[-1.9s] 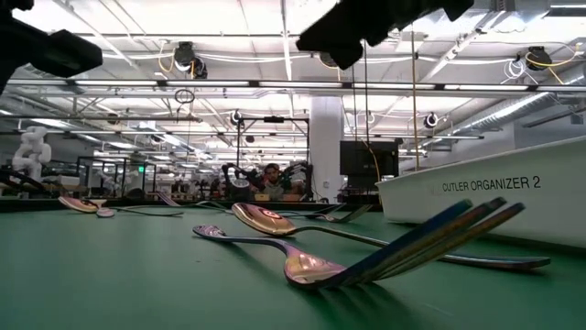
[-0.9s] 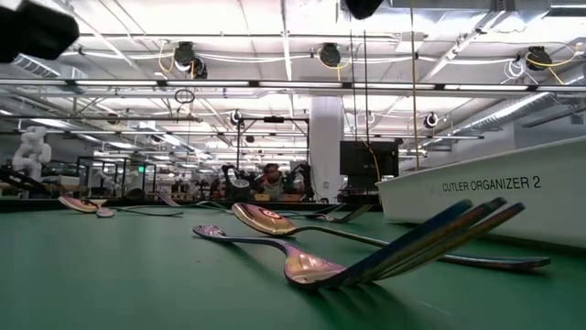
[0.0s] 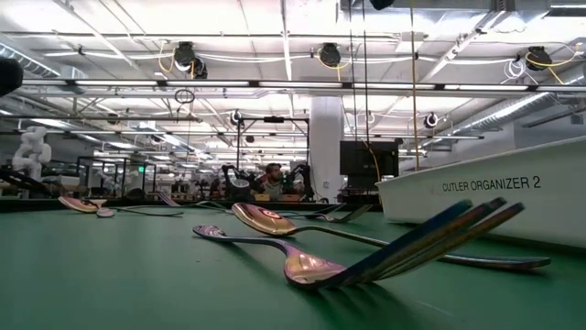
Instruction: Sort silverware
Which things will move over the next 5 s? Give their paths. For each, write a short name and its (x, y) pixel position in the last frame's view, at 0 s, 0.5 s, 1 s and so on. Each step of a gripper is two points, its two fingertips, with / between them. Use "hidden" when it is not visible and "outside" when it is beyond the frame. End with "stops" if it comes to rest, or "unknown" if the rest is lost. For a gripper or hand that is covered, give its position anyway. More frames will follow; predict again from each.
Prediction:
iridescent knife: hidden hidden hidden hidden hidden hidden (71, 44) (167, 32) (214, 41) (223, 46) (233, 51)
robot's left gripper: outside outside outside outside outside outside (79, 68)/(68, 70) (183, 44)/(179, 49) (219, 48)/(215, 53) (228, 57)/(224, 62) (235, 58)/(232, 63)
robot's right gripper: outside outside outside outside outside outside outside outside/(281, 7) outside/(261, 26) (247, 23)/(255, 62) (216, 17)/(223, 59)

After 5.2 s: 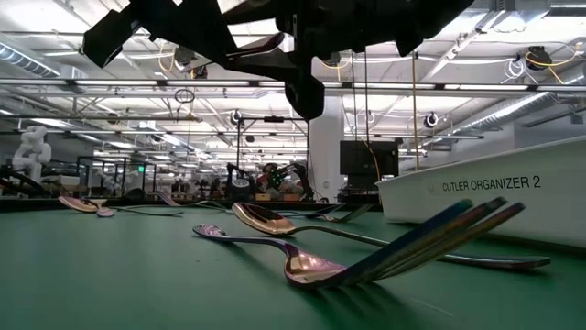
iridescent knife: (236, 53) (247, 72) (280, 69) (312, 66) (400, 68) (509, 87) (548, 144) hidden hidden hidden hidden
robot's left gripper: (235, 60)/(231, 64) (231, 68)/(226, 73) (231, 60)/(216, 77) (172, 31)/(159, 40) (112, 25)/(103, 29) outside (145, 6)/(151, 4) (148, 8)/(154, 8) (157, 16)/(164, 17) stops
robot's right gripper: (216, 24)/(223, 62) (225, 61)/(225, 63) (227, 70)/(227, 70) (280, 86)/(280, 86) (423, 65)/(423, 65) (562, 82)/(562, 82) outside outside outside outside outside

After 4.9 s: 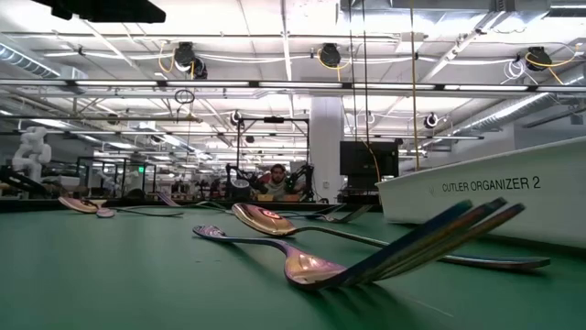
iridescent copper spoon: (374, 239) (374, 239) (374, 239) (374, 239) (374, 239) (374, 239) (370, 237) (362, 233) (353, 228) (388, 182) (452, 108)
robot's left gripper: (157, 16)/(165, 18) (164, 21)/(172, 20) outside (210, 36)/(202, 33) (163, 11)/outside (158, 13)/outside (157, 13)/outside (156, 13)/outside (156, 13)/outside (153, 11)/outside (151, 8)/outside
robot's right gripper: outside outside (457, 26)/(459, 41) outside/(282, 6) (219, 56)/(233, 76) (273, 114)/(288, 129) (282, 174)/(298, 183) (297, 229)/(311, 231) (314, 246)/(315, 246) (237, 142)/(237, 142) (411, 79)/(411, 79)

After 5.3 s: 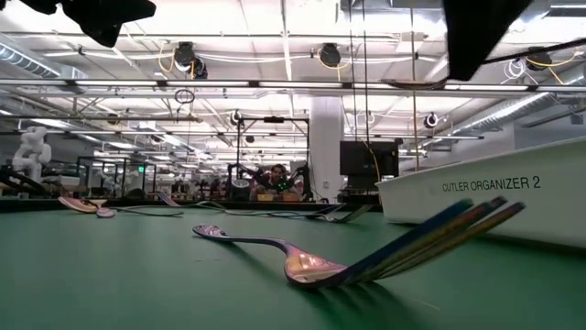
robot's left gripper: (151, 7)/outside (153, 3)/outside outside outside outside outside outside (161, 4)/outside (155, 26)/(140, 11) (153, 34)/(139, 21) (174, 49)/(165, 40)
robot's right gripper: (460, 77)/(460, 77) outside outside outside outside outside (508, 109)/(523, 112) (393, 76)/(399, 80) (272, 93)/(277, 97) (267, 148)/(271, 150) (271, 178)/(275, 178)

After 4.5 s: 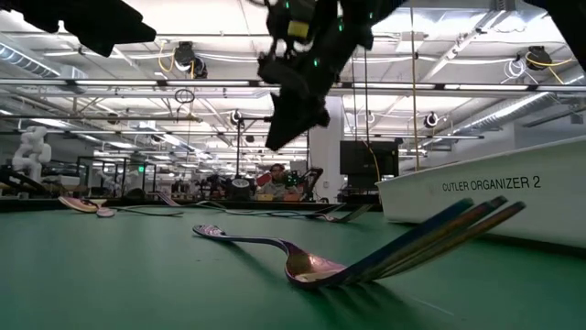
iridescent dark spoon: (287, 213) (287, 213) (287, 213) (287, 213) (294, 182) (303, 144) (326, 97) (370, 59) (414, 45) (487, 20) (538, 30)
robot's left gripper: (153, 34)/(139, 21) (174, 49)/(165, 40) (177, 60)/(167, 51) (177, 60)/(167, 52) (177, 61)/(167, 53) (177, 61)/(167, 53) (177, 61)/(167, 53) (178, 58)/(168, 49) (178, 59)/(168, 49) (180, 71)/(176, 60) (194, 76)/(194, 62)
robot's right gripper: (267, 148)/(271, 150) (271, 178)/(275, 178) (276, 209)/(279, 208) (281, 217)/(283, 217) (281, 211)/(281, 211) (272, 170)/(272, 170) (318, 101)/(318, 101) (375, 62)/(375, 62) (415, 50)/(415, 50) (494, 10)/(494, 10) outside

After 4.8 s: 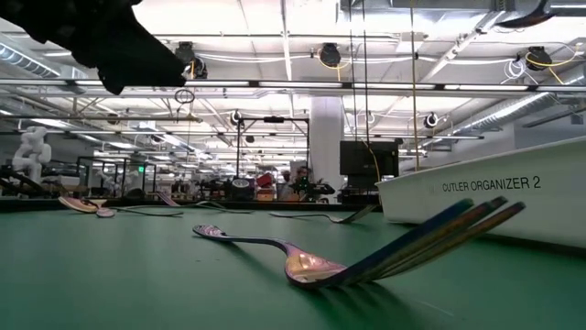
iridescent dark spoon: (534, 13) (544, 56) (555, 98) (566, 141) (568, 152) (568, 153) (564, 154) (562, 154) (560, 153) (557, 153) hidden
robot's left gripper: (184, 81)/(183, 69) (197, 90)/(197, 74) (199, 101)/(199, 86) stops

